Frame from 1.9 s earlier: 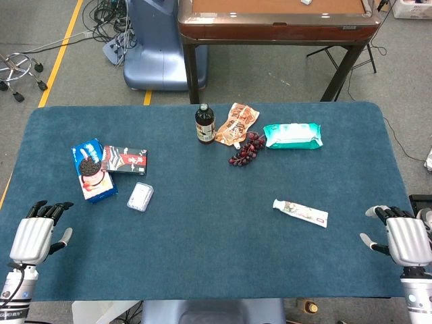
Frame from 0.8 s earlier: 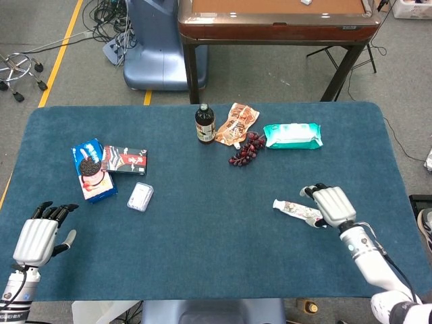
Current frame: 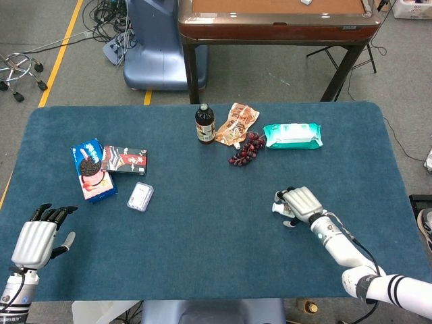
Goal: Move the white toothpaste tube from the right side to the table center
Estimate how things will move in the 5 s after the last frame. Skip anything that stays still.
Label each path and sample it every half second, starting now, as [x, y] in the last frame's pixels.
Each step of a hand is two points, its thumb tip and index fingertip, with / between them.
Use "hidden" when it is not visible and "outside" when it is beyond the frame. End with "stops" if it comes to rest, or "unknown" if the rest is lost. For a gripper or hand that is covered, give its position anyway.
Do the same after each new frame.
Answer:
white toothpaste tube: [299, 214] [300, 216] [300, 217] [301, 217] [298, 218] [288, 214] [269, 206] [248, 205] [236, 205] [231, 204] [229, 203]
left robot hand: [73, 234]/[78, 208] [74, 234]/[78, 209] [70, 236]/[73, 211] [69, 236]/[72, 211] [73, 235]/[77, 209] [93, 229]/[103, 204] [131, 222]/[151, 200] [157, 224]/[184, 203] [170, 225]/[197, 204] [176, 225]/[204, 204] [178, 225]/[204, 205]
right robot hand: [284, 223]/[276, 200] [292, 223]/[283, 200] [294, 225]/[286, 205] [297, 224]/[290, 206] [294, 223]/[286, 208] [284, 219]/[275, 204] [269, 211]/[255, 198] [247, 208]/[231, 198] [235, 208]/[219, 198] [230, 207]/[214, 198] [228, 207]/[212, 197]

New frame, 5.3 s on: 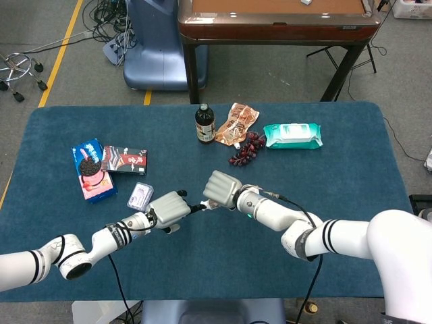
white toothpaste tube: [227, 203] [228, 202] [228, 204] [227, 204] [226, 204] [225, 205] [223, 206] [221, 207] [220, 206] [226, 204] [238, 204]
left robot hand: [179, 226]/[205, 207] [178, 225]/[205, 205] [177, 225]/[204, 205] [177, 227]/[203, 206] [178, 226]/[204, 206] [178, 226]/[205, 205] [178, 227]/[203, 207] [178, 227]/[201, 208] [176, 226]/[200, 207] [166, 226]/[192, 205] [146, 223]/[173, 198]
right robot hand: [225, 207]/[209, 197] [227, 206]/[211, 196] [226, 208]/[210, 198] [223, 209]/[208, 198] [222, 209]/[207, 198] [220, 211]/[205, 199] [218, 212]/[203, 200] [215, 213]/[201, 199] [212, 212]/[199, 196] [218, 207]/[206, 190] [229, 207]/[221, 190]

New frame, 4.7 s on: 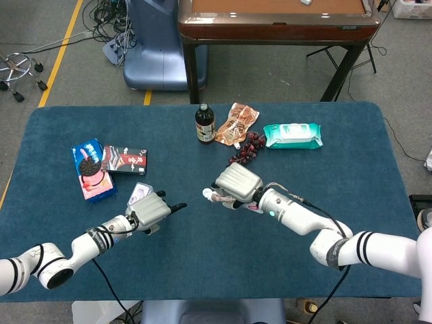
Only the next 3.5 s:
white toothpaste tube: [233, 202] [242, 205] [235, 201] [226, 196] [200, 190] [195, 195] [196, 200] [196, 200]
left robot hand: [159, 227]/[186, 205] [138, 220]/[163, 194] [133, 218]/[158, 190] [130, 216]/[153, 188] [127, 215]/[149, 185] [104, 207]/[117, 173] [77, 206]/[80, 171] [61, 213]/[59, 178]
right robot hand: [224, 204]/[213, 186] [232, 209]/[225, 192] [226, 204]/[222, 191] [218, 200]/[215, 188] [226, 199]/[214, 178] [279, 193]/[270, 168] [329, 199]/[327, 171] [348, 213]/[350, 185]

